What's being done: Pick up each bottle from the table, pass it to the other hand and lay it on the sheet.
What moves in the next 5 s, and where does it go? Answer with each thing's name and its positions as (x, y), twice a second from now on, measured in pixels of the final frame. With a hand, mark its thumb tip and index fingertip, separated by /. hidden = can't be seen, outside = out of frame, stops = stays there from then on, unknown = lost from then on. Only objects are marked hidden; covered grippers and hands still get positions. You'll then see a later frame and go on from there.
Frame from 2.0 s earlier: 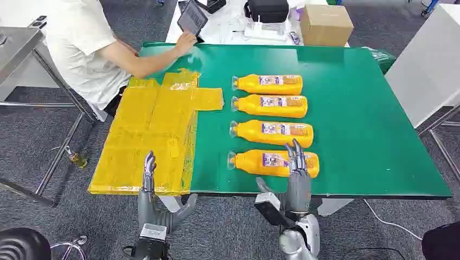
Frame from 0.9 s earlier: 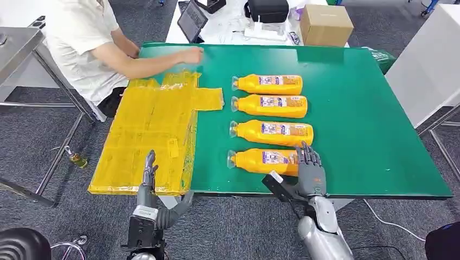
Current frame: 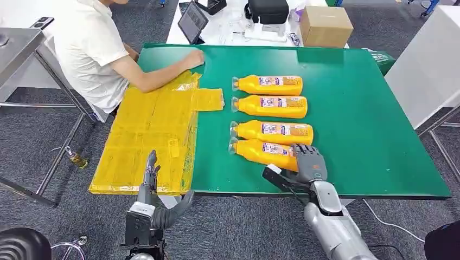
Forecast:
orange detergent bottle: (272, 155) (262, 152) (234, 158) (195, 166) (179, 173) (163, 179) (160, 177) (161, 177) (162, 178) (163, 163) (166, 150)
left robot hand: (192, 191)/(153, 152) (190, 189)/(155, 152) (184, 185)/(159, 160) (195, 191)/(167, 162) (191, 188)/(169, 157) (187, 184)/(170, 154) (182, 183)/(166, 158) (173, 185)/(163, 158) (164, 187)/(161, 159) (162, 171)/(163, 146) (168, 155)/(169, 134)
right robot hand: (282, 171)/(293, 146) (280, 168)/(285, 145) (249, 184)/(254, 154) (215, 191)/(219, 159) (205, 197)/(202, 162) (195, 202)/(185, 165) (197, 200)/(181, 161) (214, 193)/(212, 152) (230, 187)/(243, 143) (236, 183)/(256, 138) (235, 182)/(254, 139)

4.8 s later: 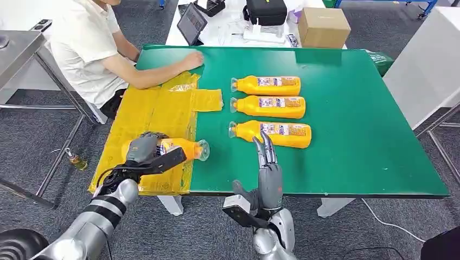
orange detergent bottle: (164, 149) (169, 152) (176, 155) (173, 145) (170, 136) (167, 126) (170, 95) (170, 75) stops
orange detergent bottle: (272, 134) (272, 134) (272, 134) (275, 141) (277, 148) (280, 156) (281, 150) (278, 144) (237, 147) (201, 156) (187, 159)
left robot hand: (164, 157)/(165, 135) (173, 153)/(176, 132) (189, 167)/(192, 134) (195, 175)/(183, 135) (201, 183)/(175, 137) (206, 192)/(166, 139) (211, 191)/(174, 138) (213, 190)/(178, 139) (204, 187)/(180, 151) (198, 177)/(170, 158) (198, 170)/(175, 144)
right robot hand: (235, 182)/(254, 137) (235, 183)/(254, 141) (239, 185)/(257, 144) (253, 181)/(271, 142) (268, 177)/(285, 140) (282, 172)/(299, 137) (285, 165)/(298, 136) (286, 158)/(295, 134) (251, 165)/(258, 135) (220, 177)/(224, 143) (208, 181)/(206, 145)
person's right hand: (198, 52)/(203, 57) (198, 52)/(203, 57) (208, 51)/(213, 52) (202, 74)/(207, 80) (197, 97)/(201, 108) (191, 121)/(195, 136) (197, 102)/(201, 111) (198, 90)/(201, 94) stops

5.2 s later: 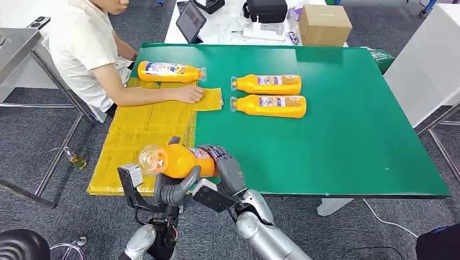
orange detergent bottle: (181, 161) (177, 160) (138, 153) (135, 152) (153, 152) (158, 154) (163, 154) (164, 154) (164, 154) (161, 113) (166, 88)
orange detergent bottle: (269, 106) (269, 106) (269, 106) (269, 106) (269, 106) (269, 106) (271, 108) (274, 130) (276, 157) stops
left robot hand: (198, 167)/(177, 138) (193, 166)/(165, 142) (161, 156)/(119, 144) (149, 167)/(145, 136) (162, 159)/(165, 135) (175, 153)/(175, 132) (191, 168)/(167, 130) (180, 170)/(136, 132) (162, 169)/(100, 134) (168, 171)/(109, 133) (174, 173)/(117, 131)
right robot hand: (203, 182)/(199, 147) (200, 197)/(196, 147) (218, 208)/(231, 156) (305, 161)/(357, 108) (298, 161)/(348, 107) (285, 162)/(324, 113) (279, 171)/(315, 124) (278, 173)/(307, 130) (280, 172)/(300, 136) (284, 171)/(297, 134) (281, 170)/(296, 135)
person's right hand: (199, 88)/(203, 93) (199, 88)/(203, 93) (199, 88)/(203, 93) (199, 88)/(203, 93) (200, 88)/(204, 93) (200, 88)/(204, 93) (235, 95)/(239, 104) (236, 114)/(239, 127) (228, 137)/(230, 152) (193, 108)/(196, 121) (193, 90)/(197, 100)

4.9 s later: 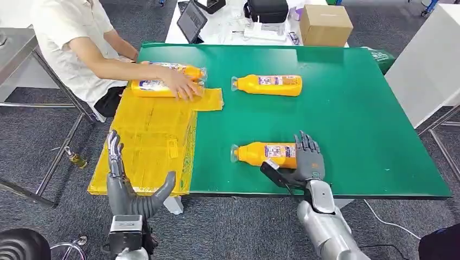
orange detergent bottle: (276, 155) (277, 152) (275, 144) (245, 147) (215, 151) (190, 164) (176, 165) (167, 162) (151, 158) (142, 157) (158, 152)
left robot hand: (173, 172)/(114, 131) (180, 174)/(127, 130) (183, 175)/(131, 129) (195, 182)/(157, 139) (208, 189)/(184, 148) (207, 180)/(183, 147) (199, 173)/(184, 143) (192, 170)/(177, 144) (169, 172)/(156, 143) (147, 172)/(145, 141) (160, 158)/(163, 135)
right robot hand: (281, 170)/(296, 135) (282, 167)/(294, 136) (286, 160)/(295, 136) (257, 170)/(263, 142) (229, 180)/(231, 147) (212, 189)/(208, 156) (202, 193)/(196, 155) (198, 198)/(193, 153) (216, 191)/(224, 140) (248, 176)/(274, 121) (253, 174)/(277, 119)
person's right hand: (197, 84)/(201, 95) (177, 116)/(180, 122) (179, 116)/(183, 122) (179, 116)/(183, 122) (178, 116)/(183, 121) (178, 116)/(183, 121) (178, 115)/(183, 120) (178, 115)/(183, 120) (178, 113)/(182, 118) (168, 90)/(172, 94) (151, 49)/(156, 52)

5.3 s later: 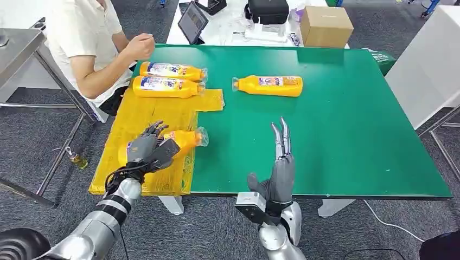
orange detergent bottle: (162, 145) (170, 153) (171, 154) (171, 154) (171, 154) (164, 132) (160, 118) (160, 111) (160, 106) stops
orange detergent bottle: (267, 85) (267, 85) (267, 85) (278, 121) (279, 145) (279, 149) (278, 147) (276, 143) (268, 140) (238, 138) (209, 147)
left robot hand: (166, 148)/(167, 126) (175, 152)/(177, 132) (196, 180)/(194, 134) (172, 168)/(124, 131) (166, 167)/(110, 131) (171, 165)/(117, 128) (176, 165)/(124, 127) (178, 166)/(129, 127) (183, 168)/(138, 130) (195, 174)/(166, 143) (198, 170)/(172, 141)
right robot hand: (252, 175)/(273, 123) (249, 175)/(270, 125) (254, 178)/(275, 129) (272, 175)/(295, 137) (290, 170)/(305, 136) (290, 168)/(304, 134) (290, 166)/(301, 135) (293, 165)/(299, 137) (288, 164)/(292, 138) (253, 165)/(261, 137) (226, 175)/(233, 145)
person's right hand: (149, 34)/(154, 38) (142, 30)/(147, 33) (213, 53)/(219, 59) (256, 109)/(259, 115) (253, 130)/(257, 140) (213, 121)/(212, 136) (185, 98)/(183, 111) (170, 69)/(171, 77) (157, 45)/(162, 49) stops

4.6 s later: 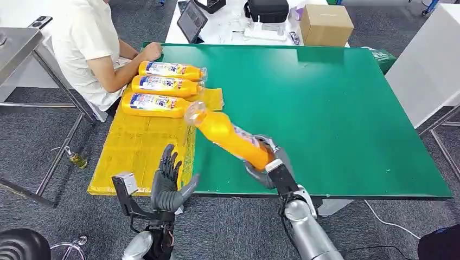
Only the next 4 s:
orange detergent bottle: (231, 137) (203, 149) (181, 159) (176, 159) (160, 158) (144, 148) (162, 151) (169, 152) (174, 154)
left robot hand: (198, 175)/(171, 146) (198, 168)/(173, 140) (198, 163)/(173, 136) (195, 163)/(168, 140) (177, 163)/(156, 139) (153, 161)/(154, 131) (169, 154)/(174, 132) (177, 154)/(180, 132) (185, 160)/(167, 130)
right robot hand: (247, 165)/(255, 136) (221, 178)/(228, 147) (200, 191)/(205, 154) (197, 202)/(204, 152) (226, 192)/(242, 146) (311, 164)/(349, 111) (304, 163)/(332, 114) (292, 164)/(315, 120) (293, 171)/(314, 130)

